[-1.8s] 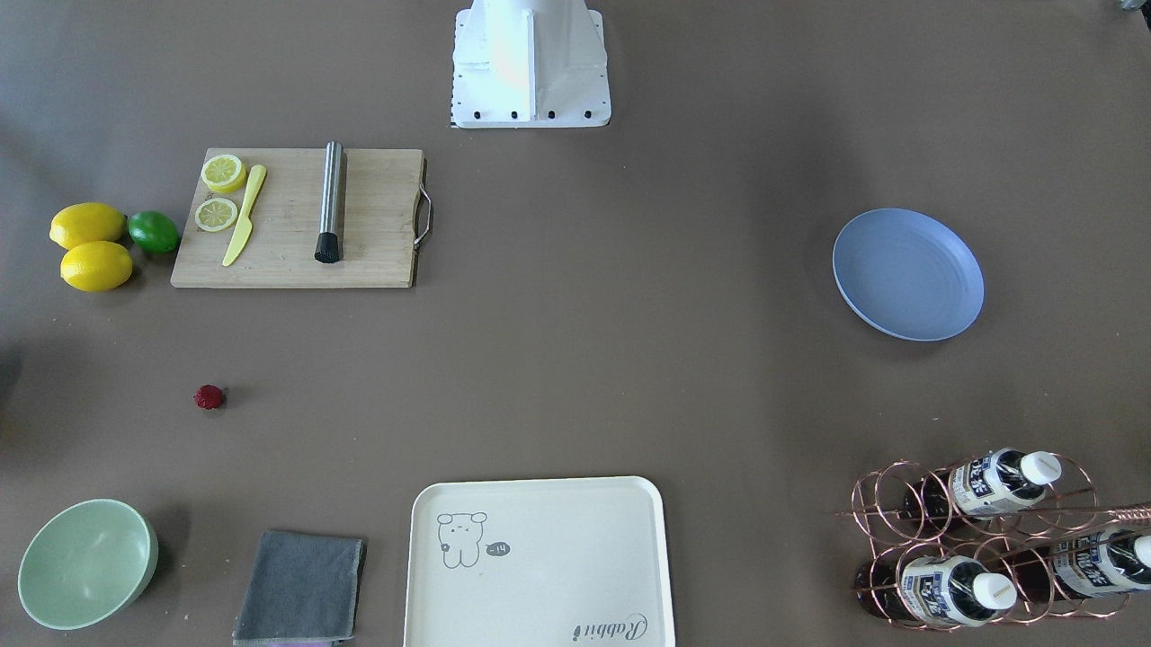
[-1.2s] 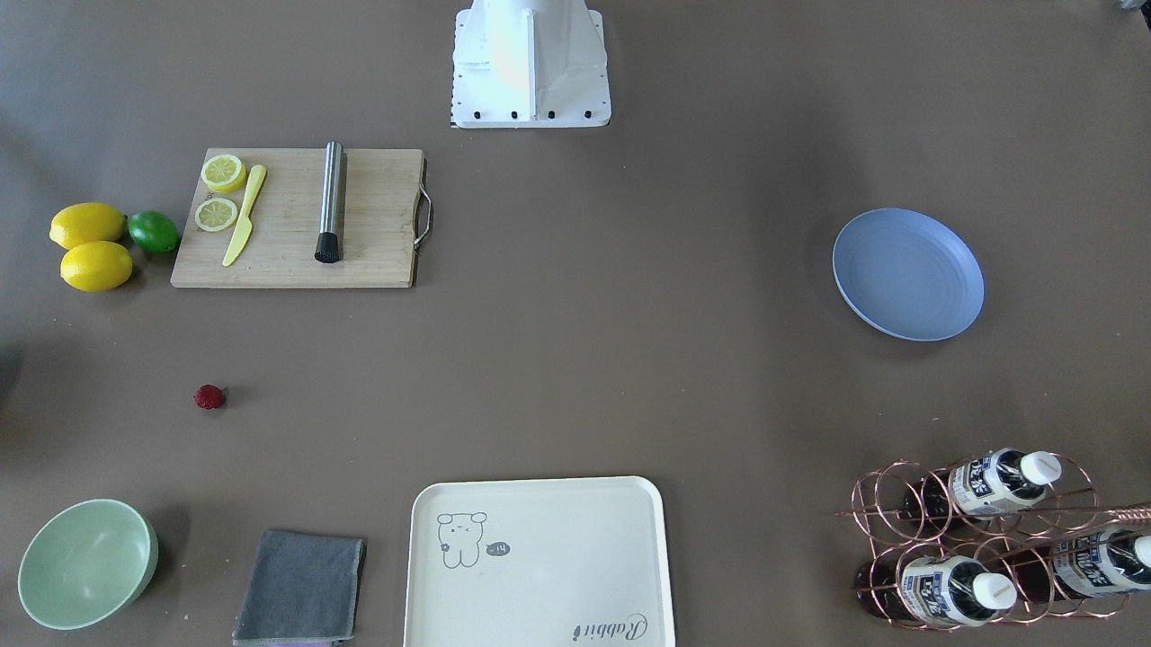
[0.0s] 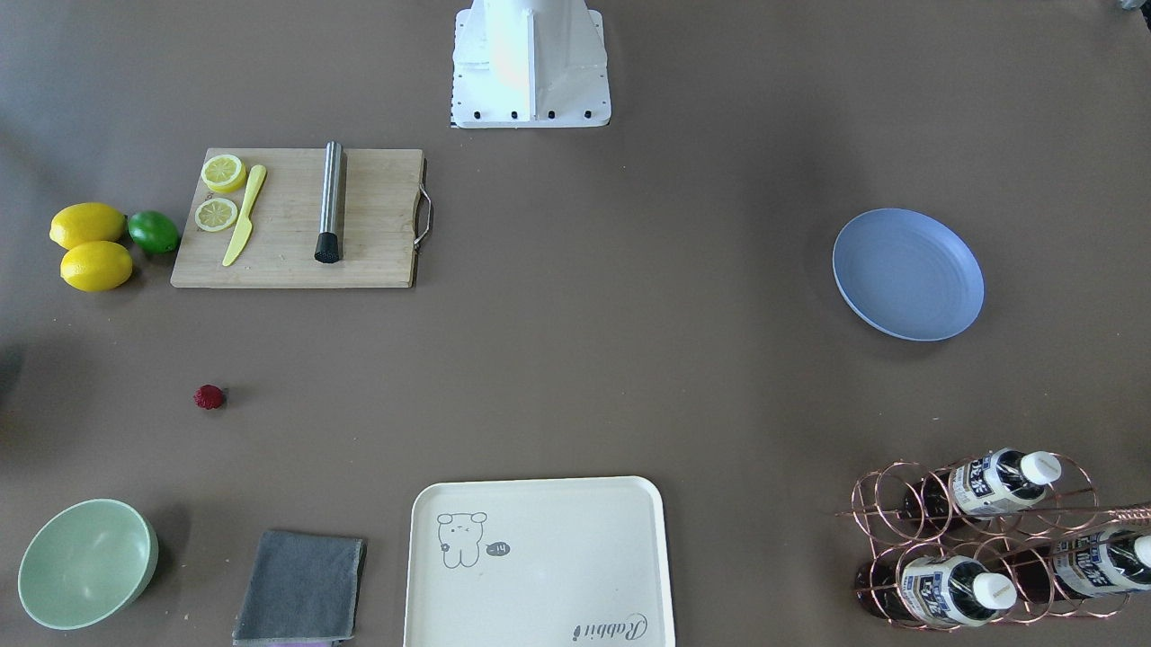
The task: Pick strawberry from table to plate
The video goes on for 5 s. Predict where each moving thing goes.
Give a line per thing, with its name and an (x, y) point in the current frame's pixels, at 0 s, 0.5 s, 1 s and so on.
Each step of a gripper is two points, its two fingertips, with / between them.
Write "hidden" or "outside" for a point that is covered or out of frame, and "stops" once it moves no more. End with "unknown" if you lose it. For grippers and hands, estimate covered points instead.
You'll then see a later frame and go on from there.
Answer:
blue plate: (908, 273) (908, 273) (908, 273) (908, 273) (908, 273) (908, 273) (908, 273) (908, 273) (902, 273) (866, 290) (819, 312)
robot's left gripper: outside outside outside outside/(1133, 244) (1110, 258)/(1058, 250) (1044, 272)/(996, 265) (1015, 280)/(972, 272) (996, 294)/(964, 288) (981, 298)/(965, 294) (959, 293)/(957, 293) (893, 314)/(892, 314)
robot's right gripper: outside outside outside outside outside (14, 263)/outside stops

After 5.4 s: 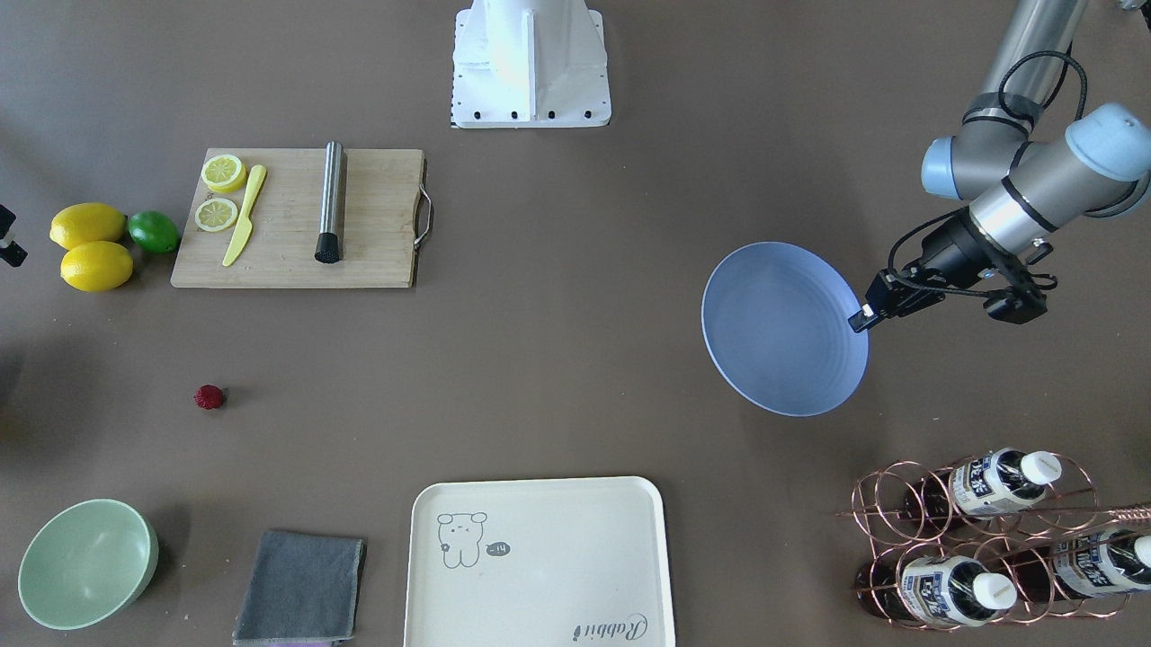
blue plate: (784, 329) (668, 331) (559, 332) (528, 326) stops
red strawberry: (209, 397) (209, 397) (209, 397) (209, 397) (209, 397) (209, 397) (209, 397) (209, 397) (209, 397) (223, 392) (303, 367)
robot's left gripper: (823, 335)/(821, 335) (687, 341)/(685, 341) (625, 326)/(623, 326) (609, 320)/(602, 319) (674, 318)/(629, 313) (848, 298)/(792, 286) (963, 275)/(905, 261) stops
robot's right gripper: (20, 262)/outside (19, 262)/outside (19, 262)/outside (19, 263)/outside (38, 269)/outside (140, 307)/(70, 312) (232, 352)/(163, 358) (250, 377)/(184, 383) (249, 392)/(189, 398) (235, 396)/(195, 400) (257, 382)/(235, 384)

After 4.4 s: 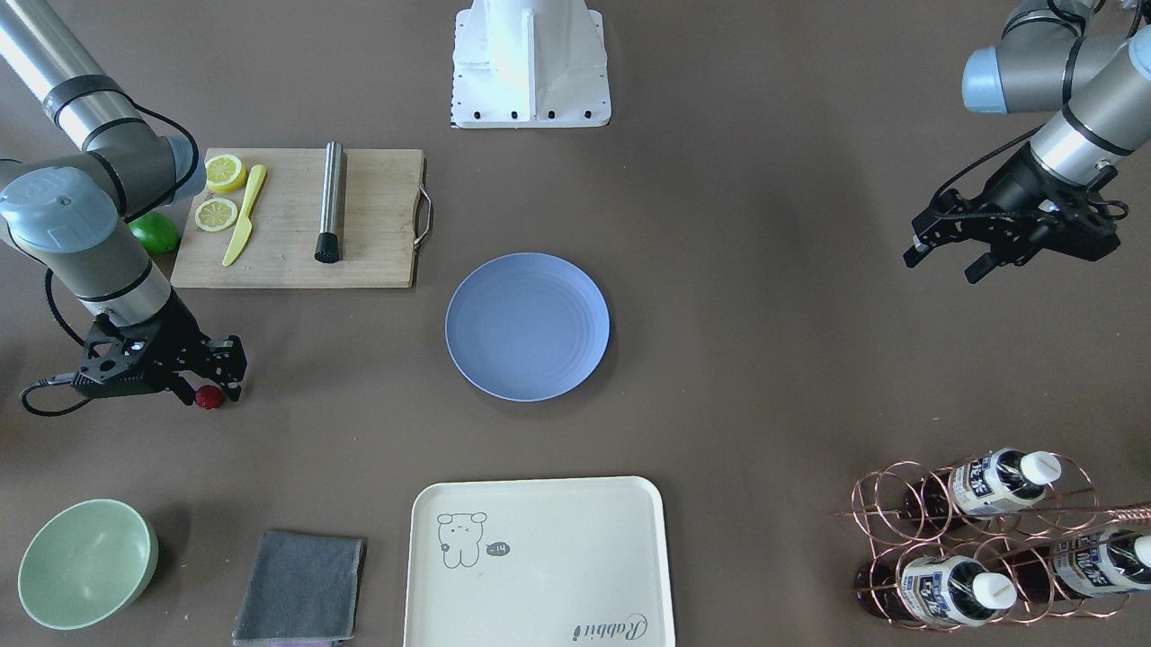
red strawberry: (209, 397) (288, 372) (367, 346) (429, 332) (474, 327) (518, 322) stops
robot's left gripper: (967, 279)/(908, 264) (967, 278)/(908, 263) (970, 275)/(911, 261) (970, 274)/(912, 260) (970, 274)/(911, 260) (970, 275)/(911, 260) (970, 275)/(912, 261) (969, 273)/(911, 258) (1030, 271)/(971, 254) outside/(1117, 243) outside
robot's right gripper: (238, 395)/(190, 400) (247, 387)/(224, 390) (353, 355)/(331, 357) (497, 317)/(476, 319) (523, 320)/(502, 321) (528, 323)/(507, 324) (532, 322)/(512, 322) (554, 321)/(496, 320) (483, 353)/(413, 355) (250, 367)/(167, 380) outside

